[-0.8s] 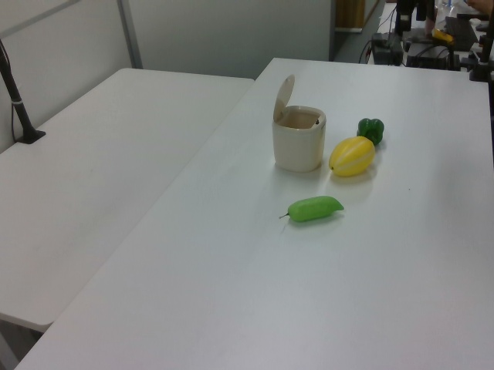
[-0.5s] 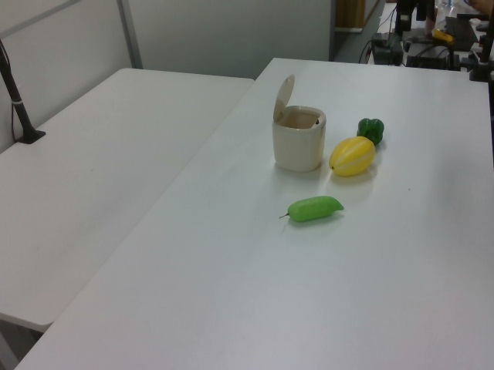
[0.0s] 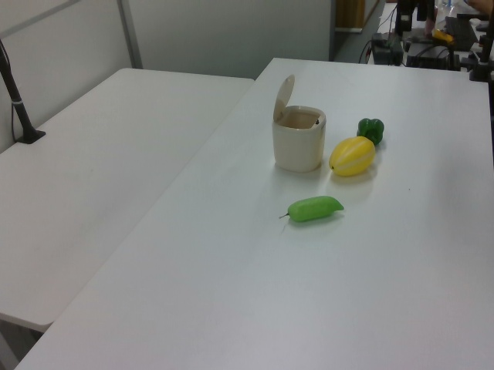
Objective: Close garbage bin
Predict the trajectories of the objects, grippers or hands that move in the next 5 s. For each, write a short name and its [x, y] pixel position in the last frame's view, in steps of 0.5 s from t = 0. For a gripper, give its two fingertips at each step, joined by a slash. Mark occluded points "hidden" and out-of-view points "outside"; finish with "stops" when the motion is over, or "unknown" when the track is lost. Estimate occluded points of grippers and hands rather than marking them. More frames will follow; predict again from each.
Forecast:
gripper: [423, 20]/[408, 30] [423, 20]/[408, 30] [423, 20]/[408, 31] [419, 26]/[404, 35] [407, 33]/[397, 38] [373, 29]/[373, 29] [350, 30]/[350, 30] [318, 41]/[318, 41] [294, 55]/[294, 55] [276, 72]/[276, 72] [279, 76]/[279, 76]

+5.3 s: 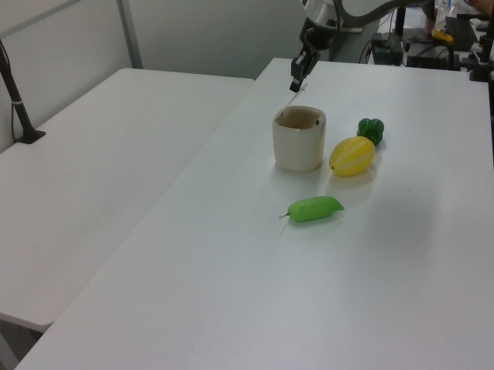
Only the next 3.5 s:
cream garbage bin lid: [290, 103] [295, 110] [298, 116] stops
gripper: [294, 90]/[294, 91] [306, 102]/[305, 103] [309, 117]/[309, 117] [309, 120]/[309, 120] [316, 104]/[316, 104] [385, 55]/[383, 56] [405, 42]/[394, 51] [408, 37]/[396, 49]

